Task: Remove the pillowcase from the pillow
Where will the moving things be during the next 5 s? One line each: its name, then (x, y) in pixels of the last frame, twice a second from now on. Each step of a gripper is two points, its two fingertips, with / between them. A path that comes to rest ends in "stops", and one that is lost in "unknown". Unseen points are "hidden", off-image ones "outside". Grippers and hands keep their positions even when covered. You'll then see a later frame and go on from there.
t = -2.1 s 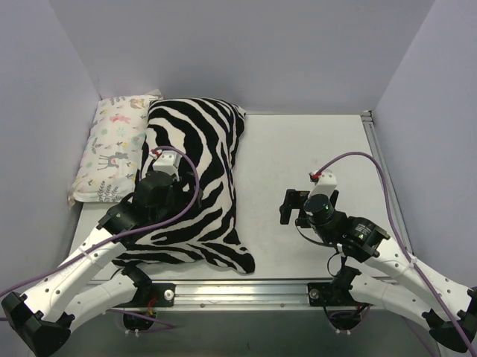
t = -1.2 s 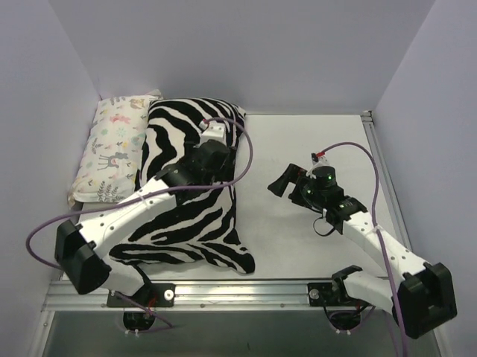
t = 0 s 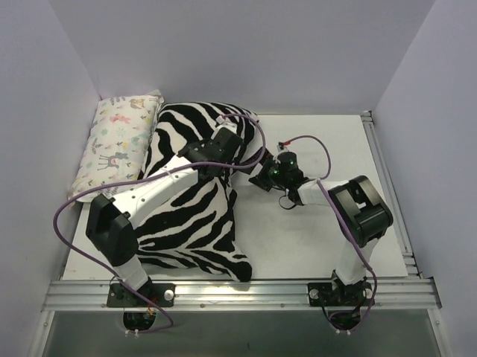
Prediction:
zebra and grey pillowcase: (191, 190) (199, 197) (215, 196) (235, 185) (240, 182) (245, 181) (238, 177) (236, 177) (233, 176) stops
robot's left gripper: (210, 166)/(210, 166) (215, 171)/(215, 171) (218, 165)/(218, 165) (206, 139)/(229, 143) (198, 131)/(226, 135) (203, 180)/(223, 180) (193, 165)/(207, 163) (244, 155)/(272, 163) (275, 170)/(300, 182) (284, 169)/(309, 182) (283, 176)/(294, 181)
robot's right gripper: (236, 167)/(248, 179) (241, 172)/(241, 172) (262, 163)/(262, 163) (249, 147)/(250, 147) (252, 130)/(252, 130) (258, 142)/(258, 143) (267, 130)/(288, 137) (317, 185)/(333, 199) (308, 195)/(312, 200) stops

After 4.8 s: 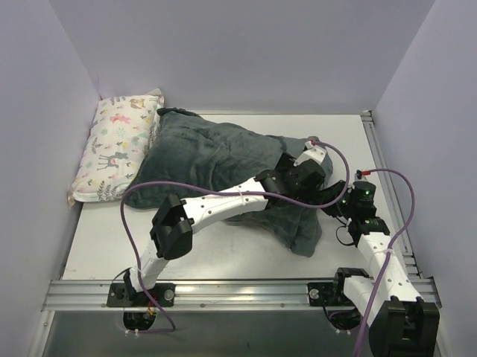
zebra and grey pillowcase: (233, 176) (231, 174) (228, 171) (227, 171) (227, 170) (226, 169) (220, 165) (218, 162) stops
white pillow: hidden hidden (229, 172) (229, 172) (230, 171) (230, 170) (224, 165) (220, 162) stops
robot's left gripper: (282, 175)/(305, 187) (259, 170)/(261, 170) (232, 175)/(232, 175) (238, 175)/(239, 175) (239, 172)/(240, 172) (243, 175)/(243, 175) (235, 171)/(245, 171) (236, 161)/(261, 168) (255, 149)/(283, 158) (259, 161)/(271, 164) (269, 154)/(269, 154)
robot's right gripper: (309, 195)/(309, 196) (312, 197)/(313, 198) (314, 196)/(315, 198) (285, 179)/(308, 184) (319, 192)/(319, 192) (301, 209)/(301, 209) (284, 182)/(284, 183) (277, 166)/(277, 167) (273, 170)/(273, 170) (273, 172)/(273, 172) (276, 187)/(277, 187)

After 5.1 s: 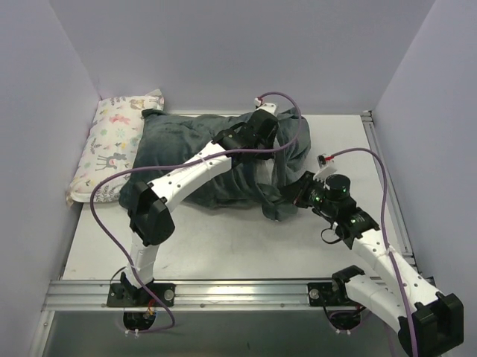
zebra and grey pillowcase: (215, 160) (213, 161) (212, 166) (211, 169) (209, 172) (207, 176) (203, 179) (206, 183) (211, 186) stops
white pillow: (216, 160) (216, 161) (216, 167) (216, 171) (216, 174) (223, 180) (223, 183) (227, 186) (232, 190) (234, 190) (237, 191)
robot's left gripper: (268, 150)/(268, 150) (254, 152)/(254, 152) (243, 180)/(243, 180) (255, 185)/(255, 185) (260, 187)/(260, 187) (250, 193)/(250, 193) (258, 194)/(258, 194) (273, 202)/(273, 202) (284, 204)/(284, 204) (291, 209)/(291, 209) (295, 211)/(295, 211)
robot's right gripper: (279, 191)/(279, 191) (305, 197)/(305, 197) (292, 190)/(295, 192) (297, 186)/(316, 191) (288, 172)/(293, 172) (320, 172)/(321, 172) (270, 166)/(279, 171) (320, 153)/(334, 169) (302, 194)/(315, 210) (296, 190)/(304, 204) (296, 193)/(297, 194)

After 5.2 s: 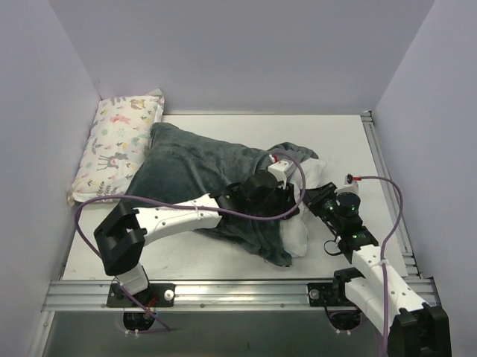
zebra and grey pillowcase: (215, 187) (214, 189) (214, 189) (216, 189) (217, 184) (216, 181) (214, 184) (211, 187) (216, 189) (222, 191) (224, 195)
white pillow: (238, 191) (238, 191) (238, 191) (240, 191) (257, 186) (264, 186) (261, 190) (258, 192) (264, 190) (275, 187) (275, 193)
robot's left gripper: (291, 208)/(300, 212) (241, 173)/(264, 177) (195, 188)/(221, 186) (176, 183)/(199, 177) (177, 163)/(177, 163) (156, 165)/(156, 165) (159, 149)/(182, 142) (202, 136)/(223, 137) (210, 140)/(210, 140) (156, 140)/(156, 140) (178, 140)/(200, 138)
robot's right gripper: (297, 192)/(298, 192) (302, 190)/(303, 191) (302, 188)/(303, 189) (302, 189)/(303, 190) (316, 181)/(317, 182) (331, 176)/(331, 177) (320, 185)/(321, 186) (312, 188)/(313, 188) (319, 178)/(320, 179) (339, 170)/(340, 171) (332, 179)/(341, 188)

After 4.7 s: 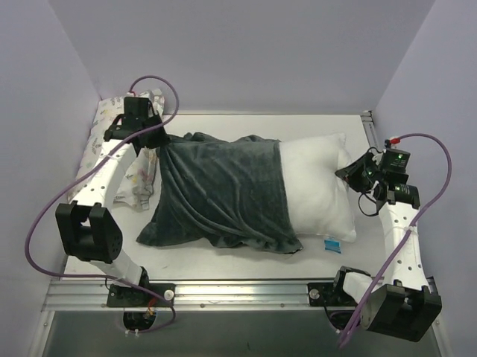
zebra and grey pillowcase: (222, 193) (225, 196) (225, 195) (223, 192) (218, 184) (217, 184) (217, 184) (216, 183) (212, 182) (211, 177) (212, 174)
white pillow: (276, 188) (274, 197) (274, 197) (273, 200) (271, 203) (271, 203) (271, 203) (270, 202) (269, 196) (273, 190) (276, 185)
robot's left gripper: (168, 141)/(170, 140) (184, 158)/(209, 158) (198, 226)/(222, 230) (209, 215)/(209, 215) (196, 203)/(196, 203) (195, 204)/(195, 204) (196, 204)/(196, 204) (197, 200)/(197, 200) (186, 152)/(186, 152) (160, 149)/(160, 149) (175, 137)/(175, 137)
robot's right gripper: (338, 173)/(339, 174) (326, 176)/(347, 190) (304, 194)/(332, 199) (293, 207)/(321, 204) (276, 227)/(301, 212) (269, 235)/(291, 214) (261, 240)/(281, 217) (275, 225)/(279, 222) (284, 183)/(285, 182) (310, 170)/(311, 170) (308, 143)/(330, 150)

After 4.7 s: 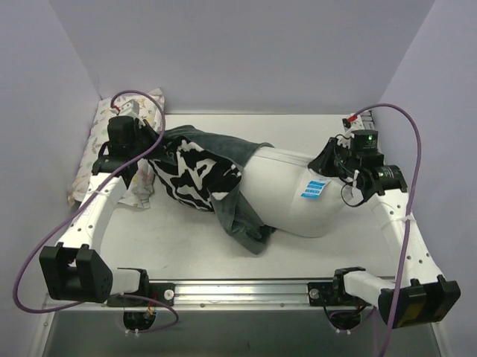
zebra and grey pillowcase: (211, 176) (213, 173) (215, 173) (217, 168) (220, 158) (220, 155) (229, 166) (224, 168) (215, 164) stops
white pillow: (274, 187) (278, 184) (278, 183) (280, 181) (283, 179) (290, 180) (308, 193) (294, 206) (271, 216) (263, 224) (264, 225)
robot's left gripper: (167, 143)/(167, 143) (178, 135)/(178, 135) (177, 136)/(177, 136) (174, 132)/(195, 127) (173, 163)/(196, 159) (184, 156)/(184, 156) (141, 150)/(141, 150) (190, 154)/(201, 153) (199, 185)/(222, 187) (197, 179)/(216, 178) (215, 171)/(215, 171)
robot's right gripper: (311, 165)/(312, 166) (292, 136)/(320, 138) (257, 180)/(283, 169) (272, 165)/(273, 165) (277, 157)/(278, 157) (282, 156)/(283, 156) (321, 158)/(322, 158) (301, 168)/(302, 168) (274, 192)/(280, 192) (259, 197)/(287, 189) (246, 220)/(271, 205)

